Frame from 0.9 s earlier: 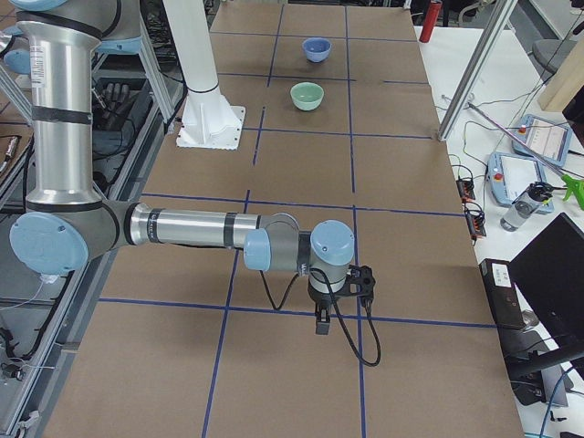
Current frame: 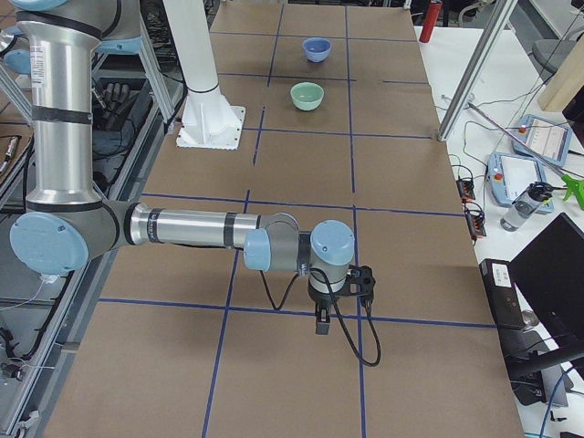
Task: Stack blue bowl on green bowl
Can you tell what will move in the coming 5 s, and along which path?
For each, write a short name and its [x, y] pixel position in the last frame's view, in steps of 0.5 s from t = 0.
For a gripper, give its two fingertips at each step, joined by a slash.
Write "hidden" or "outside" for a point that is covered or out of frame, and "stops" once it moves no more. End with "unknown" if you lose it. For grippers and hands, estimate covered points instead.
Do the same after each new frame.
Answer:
blue bowl: [317, 49] [317, 49] [317, 49] [317, 50] [317, 54] [317, 57] [313, 66] [310, 78] [307, 90] stops
left gripper: outside [316, 27]/[316, 24] [315, 37]/[315, 33] [314, 44]/[314, 41] [313, 46]/[313, 43] [313, 48]/[313, 46] [309, 57]/[309, 54] [306, 69]/[305, 66] [303, 81]/[302, 78] [310, 73]/[309, 69] [317, 54]/[316, 50]

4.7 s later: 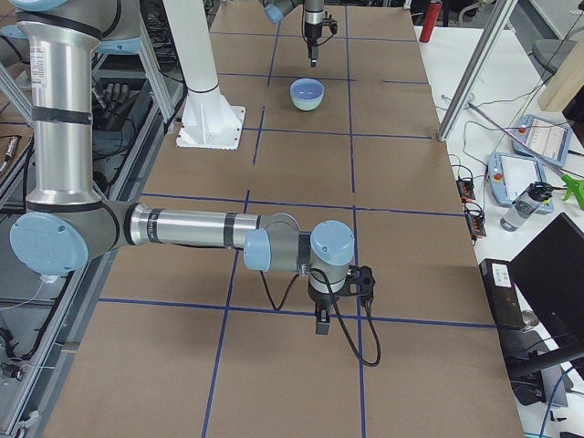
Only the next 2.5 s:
left gripper: [314, 68]/[313, 64] [320, 40]/[319, 36] outside outside outside outside

